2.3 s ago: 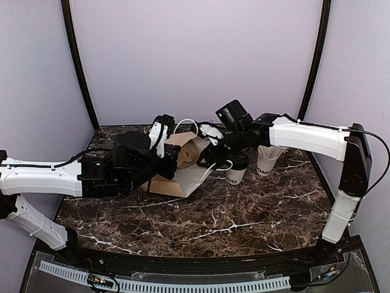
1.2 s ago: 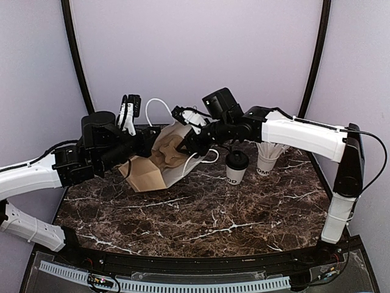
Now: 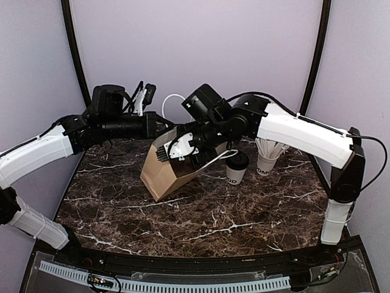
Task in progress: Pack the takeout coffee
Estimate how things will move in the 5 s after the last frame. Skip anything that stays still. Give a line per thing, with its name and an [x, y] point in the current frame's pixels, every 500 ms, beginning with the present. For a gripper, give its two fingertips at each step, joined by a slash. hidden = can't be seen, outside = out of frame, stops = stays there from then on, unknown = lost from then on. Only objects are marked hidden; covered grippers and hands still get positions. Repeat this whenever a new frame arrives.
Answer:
brown paper bag: [178, 164] [181, 180] [187, 182] [188, 181] [194, 172] [196, 169] [194, 167] [191, 165] [189, 162] [187, 158] [189, 161]
cardboard cup carrier: [182, 160] [184, 175] [189, 181] [189, 181] [194, 175] [196, 171] [194, 167] [191, 163] [189, 160] [188, 157] [190, 161]
robot's left gripper: [172, 126]/[173, 126] [173, 139]/[174, 139] [177, 148]/[177, 148] [175, 146]/[176, 146] [149, 136]/[167, 136] [152, 155]/[172, 154] [148, 154]/[167, 154] [150, 157]/[168, 159] [151, 148]/[171, 153] [161, 130]/[175, 140] [171, 134]/[173, 136]
robot's right gripper: [188, 164]/[180, 140] [188, 181]/[179, 157] [197, 200]/[183, 173] [199, 192]/[187, 164] [199, 189]/[187, 161] [195, 184]/[186, 155] [202, 181]/[195, 153] [208, 181]/[200, 154] [202, 173]/[196, 145] [199, 170]/[193, 141] [199, 169]/[192, 141]

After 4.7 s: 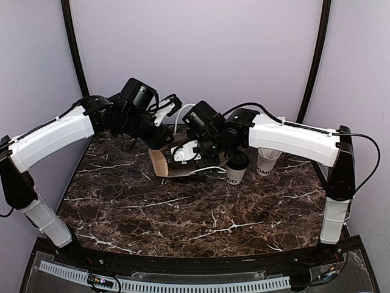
brown paper bag: [186, 156] [190, 164] [194, 171] [196, 176] [196, 176] [196, 176] [196, 176] [195, 175] [195, 175] [186, 167] [174, 162]
cardboard cup carrier: [188, 156] [191, 164] [194, 171] [196, 176] [196, 176] [196, 176] [196, 176] [195, 177] [195, 178] [187, 167] [177, 150]
robot's left gripper: [165, 133]/[172, 140] [174, 133]/[174, 133] [178, 140]/[178, 141] [176, 151]/[177, 151] [176, 152]/[176, 152] [175, 151]/[176, 152] [163, 148]/[178, 161] [150, 148]/[166, 163] [153, 148]/[169, 164] [151, 139]/[168, 155] [145, 117]/[165, 132]
robot's right gripper: [199, 169]/[193, 141] [196, 165]/[191, 136] [203, 175]/[194, 148] [212, 187]/[200, 160] [212, 187]/[201, 158] [210, 183]/[202, 153] [209, 181]/[202, 151] [213, 182]/[205, 154] [213, 187]/[203, 165] [204, 173]/[198, 154] [193, 159]/[187, 138]

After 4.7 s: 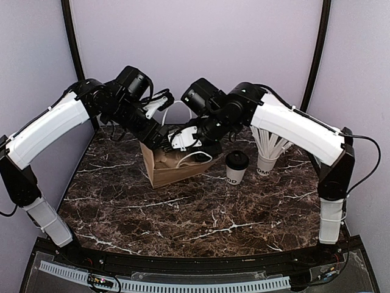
brown paper bag: [178, 160] [170, 164] [171, 161] [174, 157] stops
cardboard cup carrier: [179, 156] [175, 145] [175, 127] [174, 93] [173, 103] [176, 250] [183, 277] [187, 289] [187, 289] [187, 282] [185, 261]
robot's left gripper: [149, 127]/[168, 143] [139, 112]/[160, 125] [132, 100]/[154, 113] [118, 97]/[138, 112] [117, 93]/[135, 111] [96, 83]/[112, 102] [161, 158]/[164, 186] [167, 240]/[174, 257] [188, 256]/[191, 270] [182, 272]/[182, 276] [163, 237]/[164, 238]
robot's right gripper: [196, 160]/[191, 140] [191, 148]/[186, 126] [190, 133]/[189, 110] [187, 109]/[188, 84] [191, 97]/[197, 70] [202, 208]/[186, 196] [211, 201]/[197, 195] [220, 191]/[209, 169] [218, 187]/[210, 164] stops

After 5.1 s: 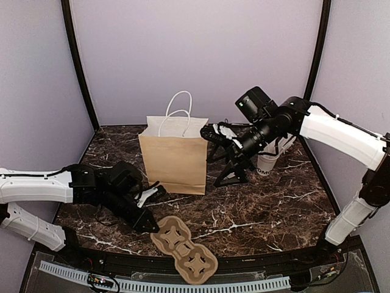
cardboard cup carrier: [184, 249] [176, 225] [175, 225] [175, 225] [175, 225] [175, 225] [176, 215] [178, 150] [171, 103] [129, 88] [135, 88]
robot's left gripper: [157, 230]/[158, 231] [138, 226]/[148, 222] [163, 190]/[172, 198] [173, 212]/[177, 223] [174, 218]/[175, 229] [176, 220]/[177, 230] [174, 223]/[174, 230] [186, 174]/[188, 181] [164, 103]/[168, 110] [119, 88]/[124, 94] [131, 90]/[135, 96]
robot's right gripper: [215, 185]/[209, 161] [215, 185]/[209, 162] [225, 160]/[224, 136] [243, 135]/[246, 112] [242, 136]/[245, 114] [241, 136]/[244, 114] [240, 135]/[245, 114] [237, 123]/[245, 104] [205, 99]/[213, 90] [187, 116]/[191, 110] [187, 110]/[187, 110]

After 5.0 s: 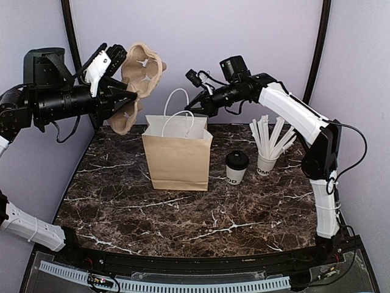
brown paper bag: [178, 153] [185, 154] [179, 160] [186, 162] [183, 163] [181, 163] [178, 163] [176, 164] [174, 166] [173, 165] [172, 160]
cardboard cup carrier: [136, 89] [158, 97] [181, 108] [179, 106] [187, 123] [185, 138] [183, 142] [180, 144] [175, 153] [173, 158] [171, 161]
robot's left gripper: [131, 89]/[135, 95] [149, 97]/[152, 104] [177, 115]/[180, 123] [171, 104]/[174, 113] [181, 126]/[183, 134] [180, 144]/[181, 151] [174, 145]/[175, 152] [176, 144]/[177, 151] [169, 155]/[170, 162] stops
robot's right gripper: [186, 111]/[186, 110] [186, 113]/[186, 112] [186, 125]/[186, 125] [187, 122]/[187, 122] [187, 122]/[187, 122] [187, 122]/[187, 122] [187, 122]/[187, 122] [190, 127]/[190, 127] [188, 130]/[190, 123] [193, 142]/[196, 134] [195, 142]/[200, 132]

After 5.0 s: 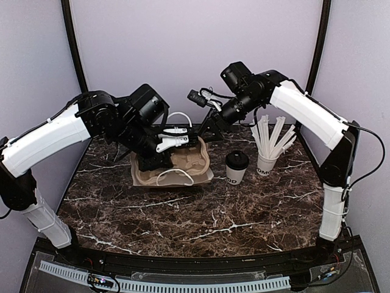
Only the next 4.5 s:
brown paper bag: [172, 160] [169, 161] [174, 153] [174, 151] [174, 151] [173, 152] [165, 160] [168, 172] [178, 188] [174, 191]
cardboard cup carrier: [171, 162] [169, 164] [169, 160] [148, 162] [135, 151] [133, 145] [126, 137] [119, 124] [122, 109] [127, 106]
robot's left gripper: [169, 158]/[170, 165] [166, 161]/[167, 168] [167, 155]/[168, 161] [140, 163]/[141, 169] [128, 150]/[131, 156] [128, 148]/[131, 154] [122, 137]/[125, 143] [111, 122]/[115, 129] [121, 110]/[124, 117] [123, 107]/[126, 114]
robot's right gripper: [196, 142]/[200, 132] [198, 147]/[203, 137] [197, 145]/[201, 136] [205, 179]/[205, 160] [187, 178]/[187, 157] [191, 166]/[191, 159] [176, 149]/[176, 149] [176, 147]/[176, 147] [191, 154]/[191, 153] [177, 155]/[181, 141]

